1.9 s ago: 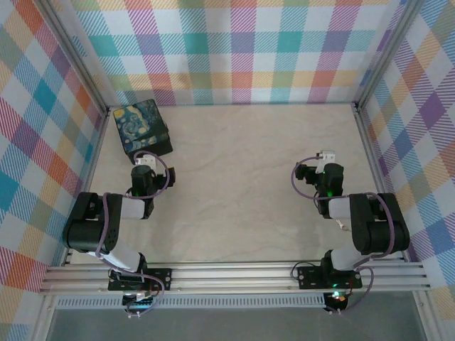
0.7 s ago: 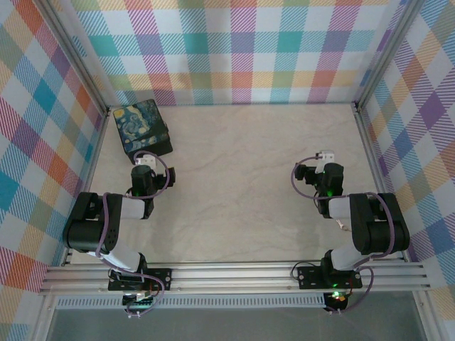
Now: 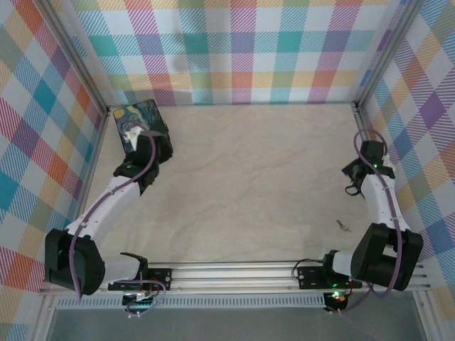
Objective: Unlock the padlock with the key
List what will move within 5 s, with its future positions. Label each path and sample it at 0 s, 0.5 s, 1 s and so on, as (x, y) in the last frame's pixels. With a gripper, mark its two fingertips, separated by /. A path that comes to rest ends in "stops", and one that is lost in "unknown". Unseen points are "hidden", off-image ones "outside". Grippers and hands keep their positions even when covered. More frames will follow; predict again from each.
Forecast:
small keys on a ring: (343, 226) (343, 226) (343, 226) (343, 226) (343, 226) hidden hidden hidden (346, 215) stops
robot's left gripper: (139, 154)/(161, 144) (148, 151)/(171, 143) (145, 156)/(169, 148) (145, 152)/(169, 143) (146, 150)/(170, 142) (146, 150)/(170, 142) (147, 150)/(171, 142) (148, 146)/(173, 139) (148, 146)/(173, 139) (155, 145)/(179, 139) (157, 145)/(180, 138)
robot's right gripper: (354, 173)/(372, 194) (349, 216)/(361, 235) (339, 210)/(351, 226) (339, 214)/(349, 230) (340, 218)/(350, 234) (337, 225)/(345, 237) (337, 224)/(342, 231) (336, 223)/(337, 224) (314, 197)/(315, 199) (336, 195)/(350, 211) (339, 206)/(348, 221)

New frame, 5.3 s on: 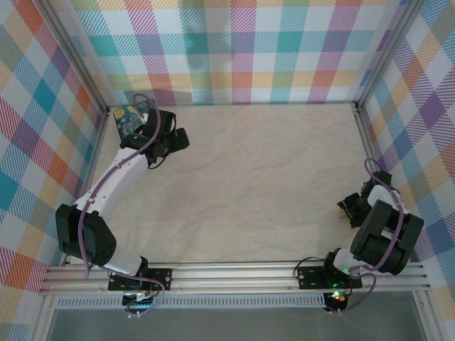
Starry Night painted box: (142, 131) (142, 131) (142, 131) (142, 131) (142, 131) (142, 131) (143, 131) (149, 139) (178, 156) stops
small keys on a ring: (346, 215) (345, 214) hidden hidden (246, 210) (242, 208) stops
robot's left gripper: (157, 146)/(180, 138) (159, 143)/(181, 136) (160, 143)/(183, 136) (155, 150)/(178, 142) (138, 143)/(157, 131) (149, 128)/(165, 118) (153, 129)/(169, 125) (160, 139)/(173, 138) (188, 156)/(203, 158) (146, 170)/(167, 159) (160, 182)/(174, 164)
robot's right gripper: (340, 210)/(347, 220) (345, 216)/(346, 217) (322, 199)/(323, 199) (260, 191)/(261, 191) (241, 209)/(250, 210) (239, 203)/(255, 205) (239, 203)/(256, 204) (245, 204)/(262, 205) (251, 206)/(268, 208) (256, 201)/(272, 204) (251, 201)/(267, 204)

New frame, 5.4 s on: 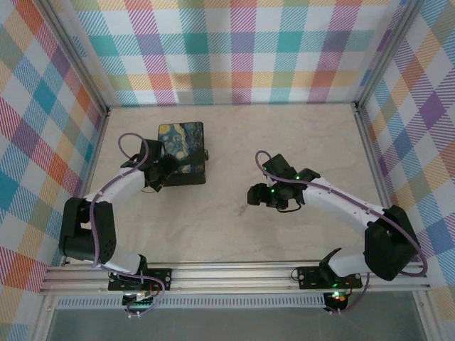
Starry Night painted box: (182, 153) (217, 156) (245, 158) (245, 158) (239, 160) (232, 162) (227, 163) stops
small metal padlock: (206, 155) (236, 167) (259, 177) (259, 177) (249, 180) (238, 183) (232, 184) stops
robot's left gripper: (163, 181)/(176, 166) (185, 163)/(198, 158) (205, 163)/(222, 162) (200, 170)/(218, 163) (210, 172)/(225, 162) (203, 166)/(218, 155) (186, 162)/(201, 150) (178, 175)/(198, 169) (172, 189)/(193, 183) (173, 190)/(193, 184) (197, 197)/(214, 192)
robot's right gripper: (251, 201)/(267, 203) (252, 201)/(268, 203) (276, 175)/(293, 181) (274, 151)/(289, 156) (266, 151)/(278, 153) (257, 164)/(270, 164) (255, 167)/(269, 169) (254, 202)/(263, 204) (238, 204)/(245, 206) (242, 208)/(245, 208) (245, 208)/(246, 209)

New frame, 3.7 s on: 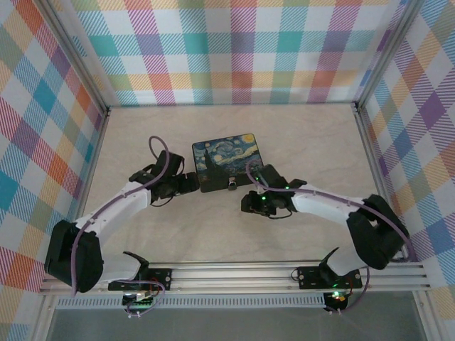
small keys on a ring: (242, 208) (242, 208) (242, 208) (242, 208) (238, 205) (232, 195) (230, 193) (228, 192) (229, 193) (226, 193) (224, 192)
robot's left gripper: (174, 188)/(194, 183) (172, 190)/(192, 184) (178, 192)/(198, 188) (209, 198)/(223, 192) (219, 199)/(230, 187) (225, 203)/(231, 189) (228, 198)/(231, 189) (228, 192)/(228, 192) (224, 191)/(224, 191) (224, 197)/(230, 183) (226, 191)/(227, 186)
robot's right gripper: (244, 208)/(252, 210) (239, 207)/(246, 208) (243, 207)/(244, 207) (242, 206)/(243, 206) (237, 202)/(238, 202) (233, 192)/(233, 192) (229, 186)/(229, 186) (229, 186)/(230, 186) (232, 189)/(233, 189) (225, 189)/(226, 189) (224, 189)/(224, 189)

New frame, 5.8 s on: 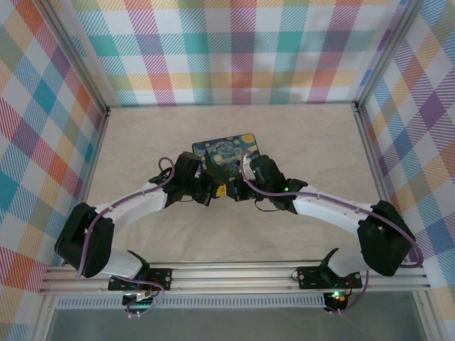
small keys on a ring: (225, 191) hidden hidden hidden hidden hidden (246, 190) (245, 190) (244, 189) (245, 187) (244, 184)
robot's left gripper: (224, 189)/(224, 189) (219, 192)/(219, 192) (218, 191)/(218, 191) (218, 189)/(218, 189) (213, 192)/(219, 183) (206, 181)/(213, 176) (228, 194)/(233, 195) (239, 197)/(243, 199) (235, 195)/(240, 196) (233, 198)/(238, 191) (234, 194)/(237, 185)
robot's right gripper: (225, 188)/(227, 188) (225, 193)/(234, 191) (215, 197)/(223, 193) (219, 196)/(222, 195) (224, 194)/(225, 194) (238, 192)/(240, 193) (248, 189)/(250, 190) (247, 191)/(248, 192) (245, 189)/(246, 191) (246, 184)/(247, 186) (246, 182)/(247, 183)

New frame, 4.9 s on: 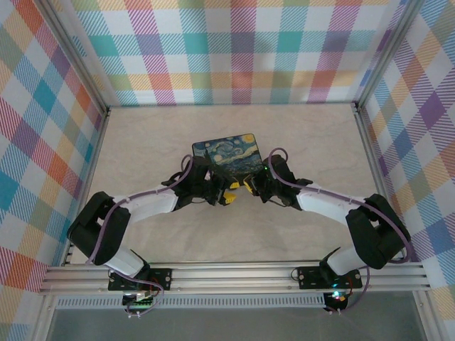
small keys on a ring: (245, 185) (240, 182) (235, 179) (233, 177) (232, 176) (237, 174) (241, 172) stops
robot's left gripper: (235, 195)/(238, 186) (232, 189)/(234, 180) (231, 186)/(233, 178) (231, 183)/(232, 179) (230, 179)/(230, 179) (221, 158)/(221, 158) (233, 164)/(233, 164) (238, 168)/(238, 168) stops
robot's right gripper: (246, 182)/(247, 183) (242, 177)/(242, 178) (237, 177)/(237, 178) (234, 175)/(234, 176) (234, 175)/(234, 177) (238, 167)/(244, 179) (246, 169)/(251, 169) (242, 171)/(245, 170) (243, 171)/(246, 170) (243, 172)/(244, 172) (243, 173)/(244, 173)

